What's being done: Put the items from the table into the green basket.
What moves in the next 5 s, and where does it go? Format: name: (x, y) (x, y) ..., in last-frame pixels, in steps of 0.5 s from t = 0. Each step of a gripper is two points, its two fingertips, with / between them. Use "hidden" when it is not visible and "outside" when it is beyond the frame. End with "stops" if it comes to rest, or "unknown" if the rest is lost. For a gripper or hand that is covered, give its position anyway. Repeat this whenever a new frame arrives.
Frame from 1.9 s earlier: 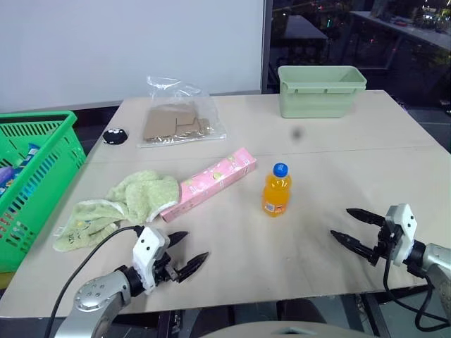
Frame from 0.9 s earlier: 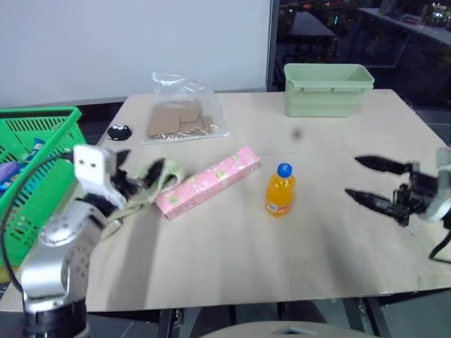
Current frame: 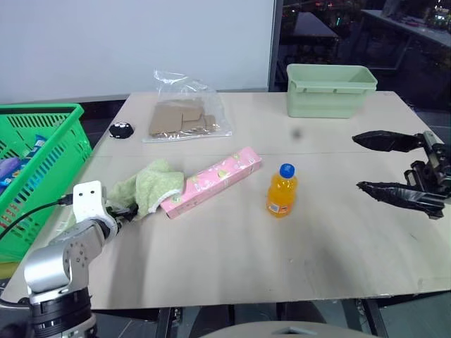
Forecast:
light green towel: (128, 200) (137, 195) (175, 112) (270, 84) (326, 96) (328, 154) (344, 175) (389, 201) (412, 215) (405, 208) (398, 202)
orange juice bottle: (283, 192) (284, 192) (283, 192) (263, 192) (231, 198) (215, 199) (226, 196) (264, 193) (283, 192) (279, 191) (271, 191)
long pink box: (210, 183) (212, 182) (211, 182) (185, 190) (140, 214) (121, 227) (143, 214) (188, 192) (209, 182) (204, 183) (197, 186)
left gripper: (112, 198)/(138, 206) (118, 202)/(124, 204) (174, 74)/(180, 75) (267, 32)/(273, 35) (329, 35)/(342, 50) (311, 31)/(331, 46) (213, 35)/(235, 55) (185, 106)/(201, 128) (226, 170)/(235, 192) (259, 180)/(267, 201) (265, 178)/(275, 200)
right gripper: (352, 138)/(356, 184) (351, 142)/(355, 187) (387, 124)/(368, 150) (440, 128)/(407, 151) (450, 142)/(416, 162) (450, 143)/(416, 162) (404, 147)/(378, 168) (368, 156)/(349, 179) (359, 167)/(344, 192) (355, 174)/(341, 201) (362, 173)/(345, 199)

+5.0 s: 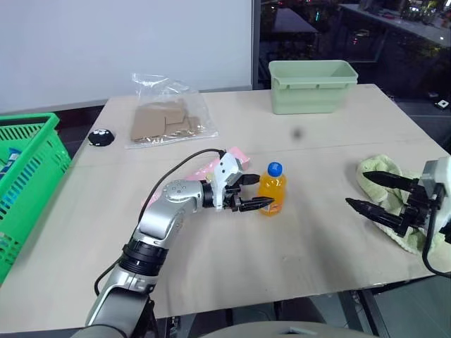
light green towel: (398, 202) (392, 199) (396, 202) (402, 207) (409, 213) (420, 220) (419, 221) (407, 215) (401, 211) stops
orange juice bottle: (271, 191) (273, 194) (210, 167) (130, 132) (51, 97) (32, 131) (32, 170) (14, 209) (4, 232) (1, 237) (11, 237)
long pink box: (197, 186) (191, 188) (196, 186) (203, 184) (211, 182) (218, 179) (218, 179) (208, 182) (199, 183) (196, 184) (202, 182)
left gripper: (265, 178)/(275, 200) (278, 180)/(288, 206) (214, 157)/(229, 177) (131, 127)/(151, 139) (48, 97)/(74, 101) (18, 114)/(45, 114) (4, 132)/(30, 127) (125, 138)/(144, 153) (177, 169)/(186, 193) (179, 181)/(190, 206) (180, 182)/(192, 196)
right gripper: (362, 173)/(345, 199) (365, 176)/(348, 202) (343, 162)/(328, 189) (314, 145)/(302, 172) (285, 127)/(276, 156) (276, 120)/(267, 151) (274, 113)/(264, 146) (296, 122)/(283, 152) (309, 152)/(296, 180) (311, 162)/(299, 190) (312, 159)/(299, 188)

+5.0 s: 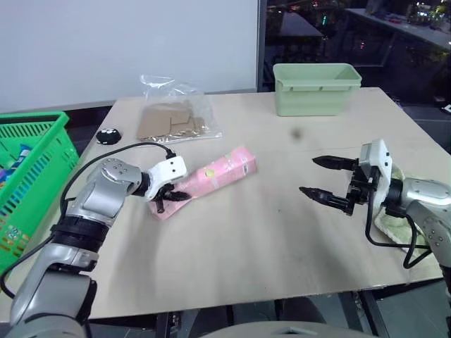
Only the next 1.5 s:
light green towel: (400, 210) (400, 210) (410, 217) (414, 218)
orange juice bottle: (11, 237) (10, 239) (21, 223) (28, 218)
long pink box: (202, 182) (116, 85) (4, 107) (18, 168)
left gripper: (180, 182)/(192, 196) (100, 109)/(112, 116) (0, 127)/(7, 130) outside
right gripper: (312, 159)/(299, 188) (292, 126)/(283, 161) (286, 119)/(277, 153) (286, 118)/(278, 151)

